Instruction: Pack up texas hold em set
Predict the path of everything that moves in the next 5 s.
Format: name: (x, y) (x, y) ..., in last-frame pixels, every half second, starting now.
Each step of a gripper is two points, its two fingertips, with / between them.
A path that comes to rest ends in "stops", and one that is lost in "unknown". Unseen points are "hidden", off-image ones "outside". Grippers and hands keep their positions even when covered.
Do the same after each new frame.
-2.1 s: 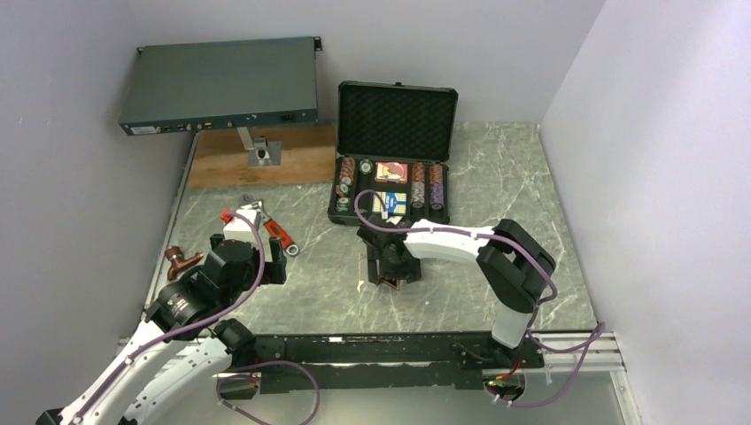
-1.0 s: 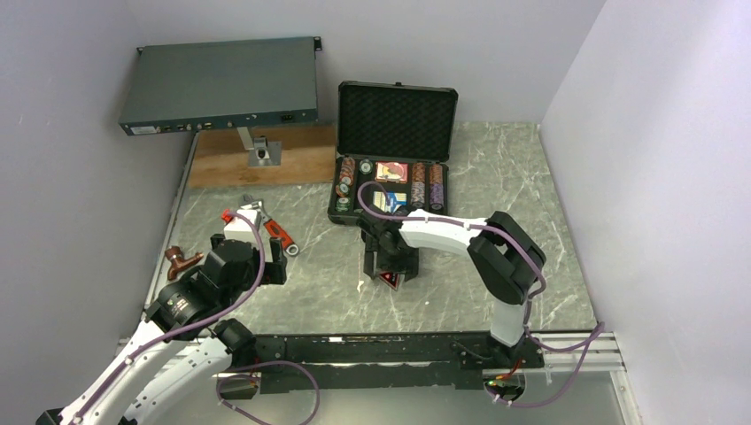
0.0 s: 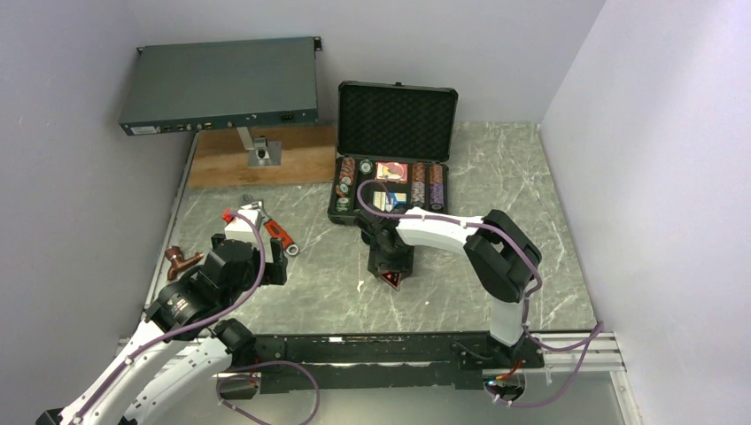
red and black triangular button: (391, 279) (391, 251) (399, 217) (396, 208) (392, 206) stops
robot's right gripper: (379, 274)/(400, 277) (377, 252)/(399, 254) (384, 213)/(407, 215) (383, 207)/(404, 207) (381, 206)/(402, 203) (375, 206)/(401, 201) (375, 197)/(406, 191) (411, 194)/(448, 192) (446, 233)/(483, 239) (444, 255)/(472, 263) (438, 246)/(459, 250)

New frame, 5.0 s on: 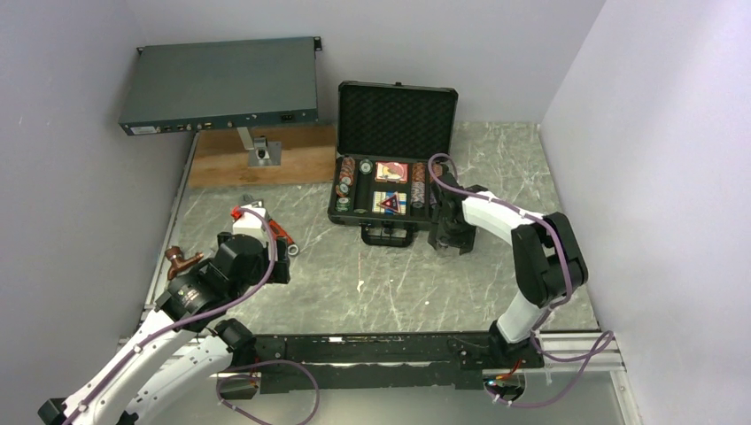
purple and white poker chip: (444, 242) (446, 242) (450, 243) hidden (461, 218) (461, 218) (461, 218) (461, 218) (461, 218) (461, 218) hidden
black poker case: (392, 161) (392, 161) (392, 161) (392, 161) (392, 161) (392, 161) (392, 161) (392, 161) (392, 161) (392, 174) (390, 187)
robot's right gripper: (437, 247)/(460, 252) (438, 243)/(455, 246) (444, 242)/(450, 244) (447, 232)/(463, 235) (432, 126)/(461, 141) (428, 85)/(442, 112) (435, 73)/(437, 99) (435, 80)/(435, 94) (435, 90)/(435, 90) (438, 124)/(438, 124) (436, 196)/(440, 219)

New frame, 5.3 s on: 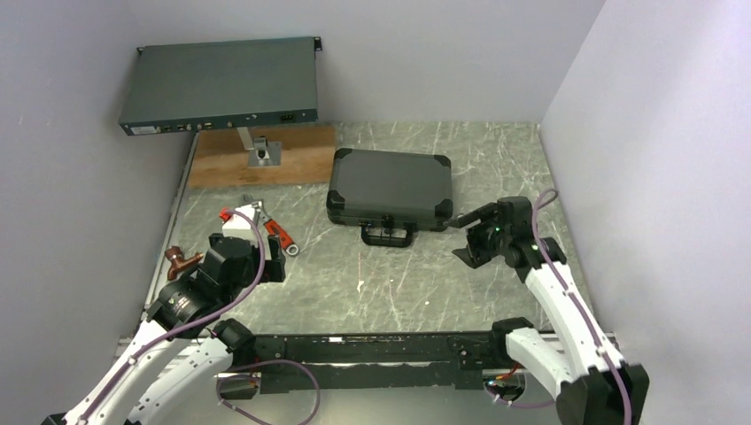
robot's left gripper: (246, 255)/(283, 257) (248, 254)/(285, 257) (309, 203)/(340, 216) (335, 186)/(363, 198) (337, 190)/(358, 198) (336, 197)/(355, 205) (332, 205)/(349, 213) (324, 226)/(342, 234) (322, 216)/(341, 224) (327, 200)/(346, 207) (326, 206)/(345, 211)
robot's right gripper: (447, 223)/(455, 249) (455, 205)/(462, 215) (439, 186)/(439, 186) (434, 199)/(434, 199) (433, 217)/(433, 217) (394, 242)/(408, 249) (381, 235)/(389, 243) (387, 244)/(392, 249) (387, 235)/(391, 241) (389, 238)/(392, 246) (391, 240)/(393, 247)

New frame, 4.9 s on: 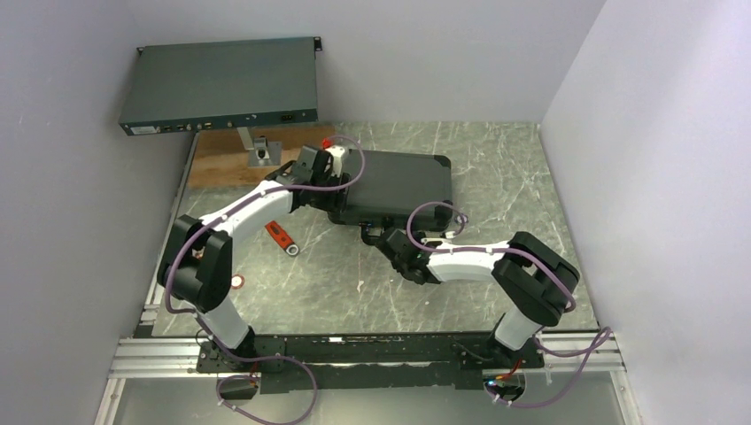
robot's left gripper: (327, 203)/(346, 209) (319, 226)/(338, 232) (319, 226)/(337, 231) (309, 232)/(328, 236) (302, 244)/(322, 247) (298, 259)/(318, 262) (310, 259)/(329, 263) (305, 254)/(329, 259) (300, 257)/(326, 262) (288, 254)/(319, 258) (277, 251)/(309, 254)
robot's right gripper: (391, 241)/(393, 248) (387, 236)/(390, 244) (387, 239)/(389, 245) (388, 240)/(388, 240) (397, 233)/(397, 233) (386, 204)/(387, 204) (388, 188)/(389, 189) (407, 196)/(409, 198) (404, 199)/(417, 207) (424, 186)/(455, 198) (459, 216)/(489, 229)

